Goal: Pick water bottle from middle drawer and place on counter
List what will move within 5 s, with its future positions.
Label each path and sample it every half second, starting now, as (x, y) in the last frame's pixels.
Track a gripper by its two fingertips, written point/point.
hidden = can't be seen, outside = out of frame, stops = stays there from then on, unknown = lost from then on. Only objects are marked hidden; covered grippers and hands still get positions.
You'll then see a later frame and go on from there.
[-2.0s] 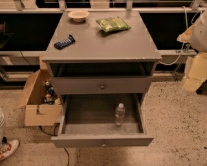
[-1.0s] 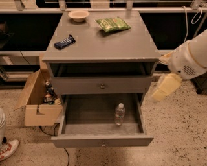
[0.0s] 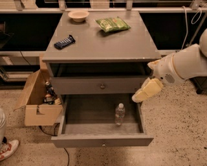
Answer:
robot gripper with yellow fingers: (133, 99)/(148, 64) (131, 111)/(144, 77) (128, 119)/(142, 88) (128, 124)/(140, 95) (130, 124)/(141, 96) (130, 123)/(139, 97) (127, 124)/(135, 98) (125, 125)/(133, 99) (123, 125)/(129, 101) (119, 123)/(125, 103) (116, 118)/(120, 109)

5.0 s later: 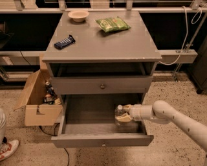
clear plastic water bottle: (119, 115) (121, 113) (126, 109) (131, 104) (133, 97) (135, 91) (139, 81) (140, 74) (144, 55) (146, 39) (147, 31)
robot gripper with yellow fingers: (116, 118)/(120, 109) (118, 116)/(121, 107) (123, 113)/(127, 102) (128, 108)/(133, 96) (130, 102)/(135, 89) (131, 96)/(137, 81) (135, 85)/(142, 70) (136, 79)/(143, 64) (139, 60)/(147, 45) (140, 41)/(149, 30) (140, 32)/(148, 25)

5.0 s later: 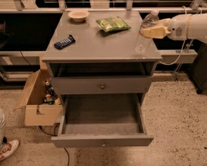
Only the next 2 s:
clear plastic water bottle: (147, 31) (145, 30) (143, 29) stops
robot gripper with yellow fingers: (140, 32)/(148, 25) (139, 30)/(146, 23) (137, 28)/(144, 22) (136, 28)/(143, 22) (135, 28)/(142, 22)

